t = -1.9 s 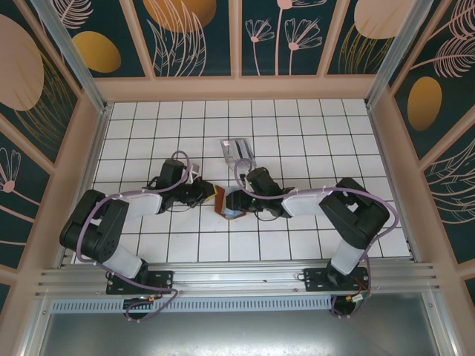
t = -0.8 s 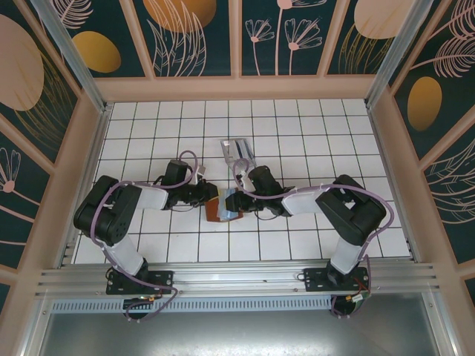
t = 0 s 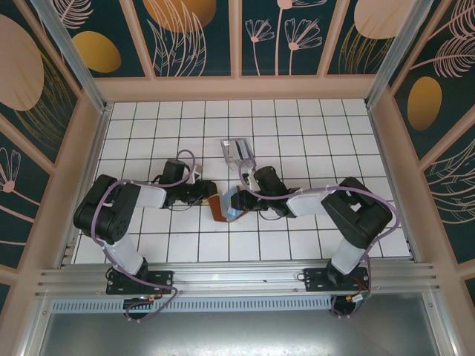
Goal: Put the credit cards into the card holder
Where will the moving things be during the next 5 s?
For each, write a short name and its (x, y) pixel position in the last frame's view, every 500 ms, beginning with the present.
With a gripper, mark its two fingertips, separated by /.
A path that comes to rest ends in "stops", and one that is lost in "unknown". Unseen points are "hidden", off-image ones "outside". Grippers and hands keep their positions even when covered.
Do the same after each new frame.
brown card holder wallet: (228, 205) (229, 204) (233, 203) (232, 203) (235, 201) (239, 197) (241, 196) stops
robot's left gripper: (214, 195)/(219, 191) (211, 188)/(217, 184) (220, 194)/(220, 194) (218, 194)/(219, 194) (220, 193)/(221, 192) (221, 187)/(226, 185) (221, 188)/(227, 185) (221, 193)/(222, 193) (224, 188)/(224, 188) (225, 190)/(226, 190) (226, 192)/(226, 192)
robot's right gripper: (231, 202)/(236, 203) (233, 201)/(238, 201) (236, 200)/(245, 201) (239, 182)/(244, 182) (243, 204)/(245, 205) (250, 199)/(253, 200) (248, 192)/(251, 193) (248, 190)/(254, 192) (236, 144)/(253, 142) (233, 154)/(253, 147) (239, 147)/(254, 142)

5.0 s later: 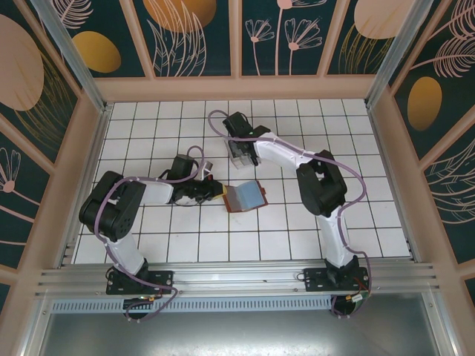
clear plastic card stand: (241, 151) (246, 150) (250, 149) (253, 149) stops
gold credit card: hidden hidden hidden hidden hidden (251, 197) (249, 197) (242, 196) (240, 195) stops
robot's right gripper: (239, 147)/(254, 142) (247, 142)/(254, 139) (250, 143)/(250, 143) (259, 148)/(259, 148) (257, 192)/(257, 192) (257, 193)/(257, 193) (256, 193)/(256, 194) (249, 192)/(249, 192) (249, 192)/(249, 192) (249, 191)/(249, 191) (245, 191)/(245, 192)

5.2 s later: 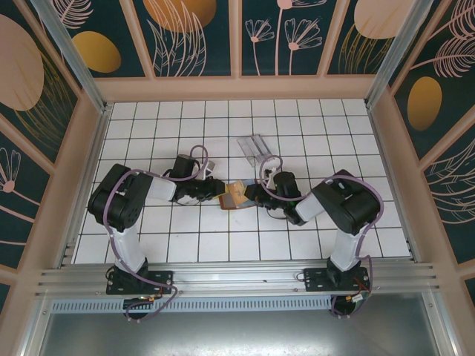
brown card holder wallet: (240, 194) (239, 194) (237, 195) (236, 195) (234, 194) (230, 194) (228, 194) stops
gold credit card: (238, 193) (236, 193) (235, 193) (235, 194) (233, 192) (231, 192) (229, 193) (225, 193) stops
robot's left gripper: (225, 192)/(227, 191) (224, 192)/(227, 190) (224, 192)/(225, 192) (224, 192)/(224, 192) (223, 192)/(226, 191) (218, 192)/(223, 188) (214, 194)/(215, 194) (214, 195)/(215, 194) (214, 194)/(215, 194) (215, 194)/(219, 190) (208, 193)/(215, 185)
robot's right gripper: (243, 191)/(245, 192) (243, 193)/(244, 194) (235, 195)/(240, 196) (237, 193)/(243, 195) (237, 193)/(237, 193) (235, 194)/(235, 194) (233, 194)/(233, 194) (228, 195)/(228, 195) (224, 191)/(232, 193) (232, 194)/(232, 194) (230, 195)/(230, 195)

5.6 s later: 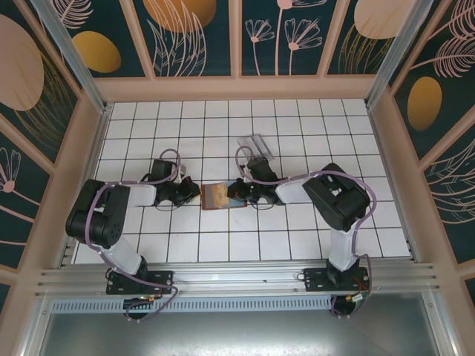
brown card holder wallet: (224, 195) (224, 195) (226, 195) (232, 194) (236, 194) stops
robot's left gripper: (201, 193)/(201, 193) (202, 192)/(202, 192) (202, 192)/(202, 192) (202, 192)/(202, 192) (202, 192)/(203, 190) (203, 192)/(204, 191) (203, 193)/(205, 190) (198, 188)/(204, 183) (194, 183)/(202, 177) (168, 175)/(189, 166) (162, 179)/(184, 169)
robot's right gripper: (227, 195)/(227, 195) (220, 195)/(221, 195) (218, 193)/(221, 195) (224, 190)/(236, 193) (236, 189)/(251, 192) (239, 194)/(247, 196) (235, 194)/(243, 195) (222, 194)/(230, 196) (234, 152)/(248, 156) (244, 142)/(268, 140) (247, 148)/(270, 141)

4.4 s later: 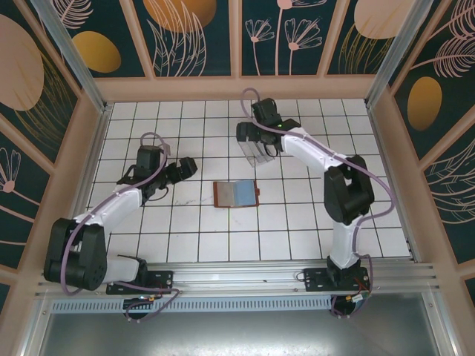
clear plastic card stand: (255, 149) (255, 149) (255, 149) (260, 148) (264, 148) (268, 147) (272, 146) stops
gold credit card: (263, 145) hidden hidden hidden hidden hidden hidden hidden (258, 159) (243, 189) (242, 191)
robot's left gripper: (173, 175)/(193, 166) (162, 178)/(184, 169) (161, 181)/(183, 171) (161, 184)/(183, 174) (159, 182)/(180, 171) (158, 183)/(179, 171) (159, 184)/(180, 171) (162, 183)/(182, 171) (184, 182)/(201, 176) (206, 199)/(214, 197) (209, 199)/(212, 198)
robot's right gripper: (243, 132)/(267, 132) (246, 147)/(269, 140) (253, 146)/(273, 139) (258, 144)/(274, 137) (264, 143)/(276, 137) (267, 142)/(276, 137) (268, 141)/(269, 141) (266, 139)/(267, 139) (259, 158)/(259, 158) (245, 184)/(245, 184) (246, 188)/(246, 188)

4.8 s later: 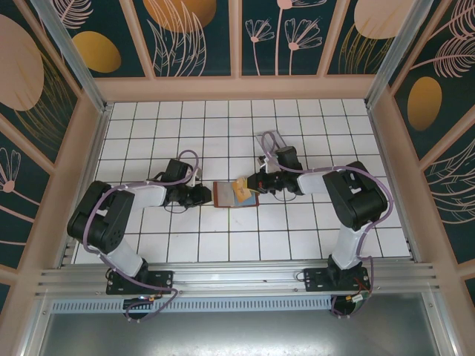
gold credit card: (241, 190) (243, 194) (240, 192) (238, 192) (232, 191) (229, 190) (230, 190) (226, 191) stops
robot's right gripper: (244, 186)/(244, 186) (246, 190)/(246, 190) (243, 188)/(243, 188) (241, 188)/(241, 189) (233, 186)/(233, 186) (230, 185)/(232, 187) (235, 184)/(238, 185) (234, 185)/(234, 185) (229, 188)/(229, 188) (238, 182)/(246, 183) (244, 187)/(250, 188)

